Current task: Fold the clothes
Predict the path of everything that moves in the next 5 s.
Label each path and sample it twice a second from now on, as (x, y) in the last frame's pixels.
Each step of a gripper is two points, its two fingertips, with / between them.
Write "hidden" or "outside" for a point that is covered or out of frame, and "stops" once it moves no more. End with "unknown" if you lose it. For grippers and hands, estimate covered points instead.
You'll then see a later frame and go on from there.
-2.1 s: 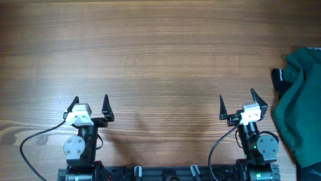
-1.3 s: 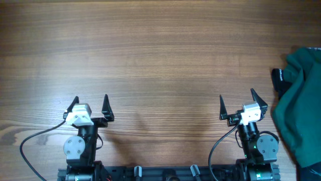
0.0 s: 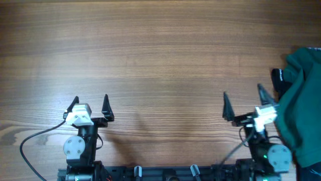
green garment with thin straps: (302, 107) (302, 107) (302, 107) (302, 107) (302, 107) (302, 107) (302, 107) (302, 107) (302, 104) (302, 99) (301, 97)
robot's right gripper: (226, 92)/(257, 84) (251, 44)/(286, 44) (295, 56)/(318, 76) outside outside outside outside outside outside outside outside

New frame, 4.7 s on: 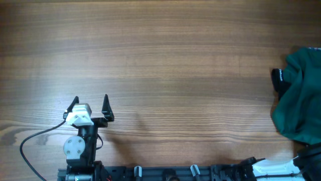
green garment with thin straps: (302, 99) (301, 96) (301, 96) (300, 88) (293, 80) (257, 70) (222, 61) (213, 58) (210, 57) stops
robot's left gripper: (78, 97)/(105, 95) (78, 97)/(105, 95) (78, 97)/(105, 95) (78, 97)/(105, 95) (78, 97)/(105, 95) (78, 97)/(105, 95) (78, 97)/(105, 95) (107, 93)/(130, 104) (161, 79)/(176, 99) (153, 55)/(171, 71) (159, 45)/(176, 61)
robot's right gripper: outside outside (316, 116)/(319, 126) (316, 105)/(317, 105) (291, 53)/(291, 53) (233, 26)/(234, 26) (193, 12)/(193, 12) (180, 10)/(180, 10) stops

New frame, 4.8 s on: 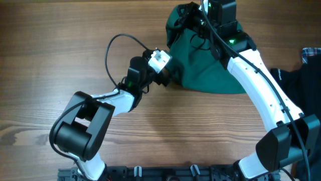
green garment with thin straps: (210, 56) (210, 56) (210, 56) (208, 57) (203, 58) (195, 59) (189, 59) (185, 59) (180, 61) stops
robot's left gripper: (160, 51)/(176, 67) (161, 50)/(173, 62) (167, 62)/(167, 62) (163, 77)/(163, 77) (160, 93)/(160, 93) (159, 94)/(159, 94) (160, 93)/(160, 93) (158, 82)/(158, 82) (150, 96)/(152, 96) (130, 79)/(147, 76) (112, 53)/(125, 44)
robot's right gripper: (178, 9)/(178, 9) (178, 9)/(178, 9) (178, 10)/(179, 11) (173, 5)/(176, 7) (141, 13)/(153, 20) (132, 10)/(141, 24) (136, 37)/(152, 43) (155, 37)/(176, 29) (173, 49)/(195, 42) (178, 54)/(201, 48) (186, 58)/(209, 51)

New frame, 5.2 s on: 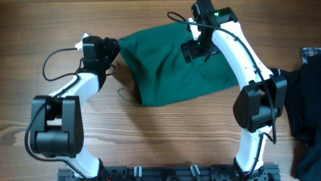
green garment with thin straps: (181, 62) (181, 62) (181, 62) (179, 60) (179, 59) (177, 57) (176, 57) (173, 60) (171, 61) (168, 63) (163, 67)
robot's left gripper: (108, 53)/(116, 41) (111, 55)/(116, 42) (110, 48)/(114, 38) (113, 32)/(113, 32) (88, 15)/(101, 10) (134, 61)/(155, 58) (134, 88)/(154, 87) (118, 101)/(137, 102) (111, 85)/(132, 84) (126, 93)/(145, 90) (109, 101)/(129, 98)
robot's right gripper: (186, 59)/(209, 52) (186, 60)/(208, 53) (187, 60)/(209, 53) (187, 60)/(209, 53) (187, 58)/(209, 51) (221, 48)/(241, 49) (223, 72)/(223, 72) (219, 89)/(219, 89) (203, 102)/(203, 102) (213, 76)/(217, 76) (225, 79)/(227, 79)

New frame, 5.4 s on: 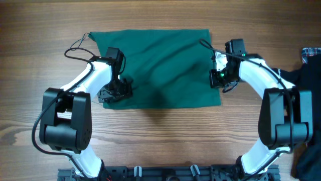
robot's left gripper: (108, 102)/(127, 98) (106, 102)/(127, 98) (87, 30)/(112, 21) (89, 33)/(106, 20) (98, 43)/(106, 27) (97, 42)/(101, 29) (106, 19)/(106, 19) (98, 13)/(106, 11) (120, 17)/(127, 16) (128, 40)/(135, 39) (127, 47)/(134, 46)
robot's right gripper: (212, 84)/(212, 84) (217, 100)/(218, 100) (212, 93)/(221, 95) (199, 29)/(204, 29) (187, 46)/(191, 45) (186, 47)/(192, 46) (186, 47)/(192, 47) (186, 48)/(192, 47) (191, 17)/(203, 17) (213, 37)/(224, 40) (206, 34)/(215, 36)

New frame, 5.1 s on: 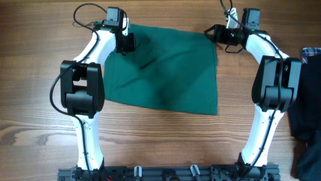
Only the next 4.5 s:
robot's left gripper: (127, 47)/(134, 46) (127, 46)/(133, 45) (126, 46)/(134, 45) (123, 38)/(131, 37) (100, 24)/(106, 19) (103, 34)/(111, 28) (107, 38)/(112, 35) (102, 43)/(108, 40) (100, 38)/(110, 36) (107, 37)/(108, 37)
robot's right gripper: (205, 33)/(214, 35) (199, 32)/(199, 32) (195, 51)/(195, 51) (193, 72)/(193, 72) (192, 73)/(192, 73) (192, 72)/(192, 71) (191, 71)/(192, 71) (191, 70)/(192, 70) stops

